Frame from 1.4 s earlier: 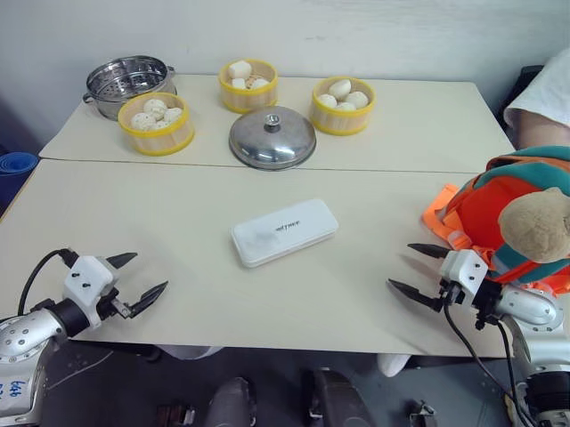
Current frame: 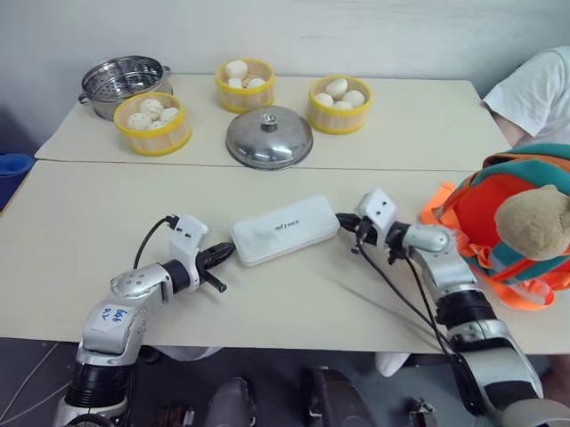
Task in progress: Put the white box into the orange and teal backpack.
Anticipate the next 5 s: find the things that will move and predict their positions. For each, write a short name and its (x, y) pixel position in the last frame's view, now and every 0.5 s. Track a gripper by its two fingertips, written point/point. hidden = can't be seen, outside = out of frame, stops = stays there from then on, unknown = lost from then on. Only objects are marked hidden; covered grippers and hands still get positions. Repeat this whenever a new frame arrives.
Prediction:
white box: (285, 232) (295, 256) (302, 271) (302, 271) (301, 270) (297, 263) (290, 274) (296, 274) (288, 253) (237, 245) (233, 198)
orange and teal backpack: (529, 222) (529, 222) (529, 222) (529, 222) (529, 222) (529, 222) (529, 222) (529, 222) (518, 215) (428, 199) (399, 209)
beige plush zipper charm: (537, 225) (537, 225) (537, 225) (537, 225) (537, 225) (537, 225) (537, 225) (537, 225) (496, 184) (357, 153) (341, 188)
left gripper: (234, 244)/(236, 247) (233, 262)/(237, 269) (230, 286)/(224, 289) (248, 258)/(234, 266) (272, 254)/(258, 264) (282, 256)/(269, 263) (271, 280)/(265, 273) (274, 282)/(268, 273) (266, 263)/(261, 256) (223, 253)/(218, 246) (219, 212)/(214, 204)
right gripper: (335, 214)/(334, 218) (352, 256)/(351, 260) (368, 276)/(366, 279) (366, 269)/(365, 272) (358, 270)/(357, 273) (346, 264)/(345, 267) (413, 270)/(399, 285) (541, 278)/(512, 296) (487, 234)/(466, 244) (354, 225)/(340, 231) (358, 249)/(348, 256)

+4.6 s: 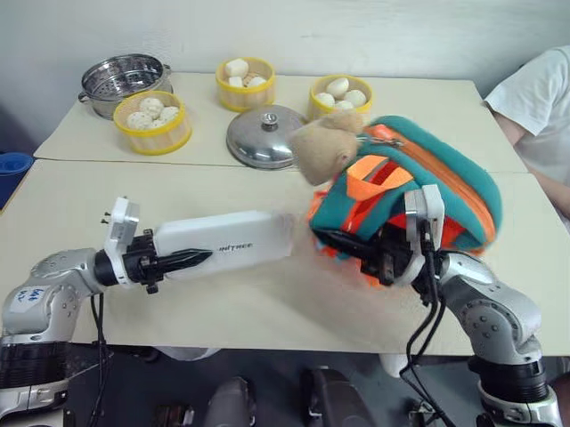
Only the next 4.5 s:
white box: (224, 244) (235, 187) (280, 180) (307, 191) hidden hidden hidden hidden hidden hidden
orange and teal backpack: (406, 196) (397, 213) (395, 218) (395, 217) (386, 213) (388, 214) (389, 214) (387, 212) (386, 212) (383, 210)
beige plush zipper charm: (325, 148) (345, 198) (357, 218) (356, 220) (346, 222) (362, 225) (370, 222) (326, 212) (295, 222) (268, 221)
left gripper: (213, 252)/(208, 245) (220, 202)/(215, 194) (263, 193)/(260, 182) (296, 202)/(297, 180) (306, 201)/(313, 165) (332, 243)/(348, 186) (346, 233)/(349, 213) (300, 224)/(299, 203) (264, 240)/(260, 215) (220, 278)/(209, 240)
right gripper: (326, 225)/(313, 231) (365, 256)/(356, 262) (378, 264)/(370, 271) (371, 260)/(363, 267) (366, 255)/(358, 262) (364, 257)/(356, 263) (361, 253)/(353, 259) (370, 252)/(358, 262) (382, 254)/(365, 269) (397, 253)/(376, 280)

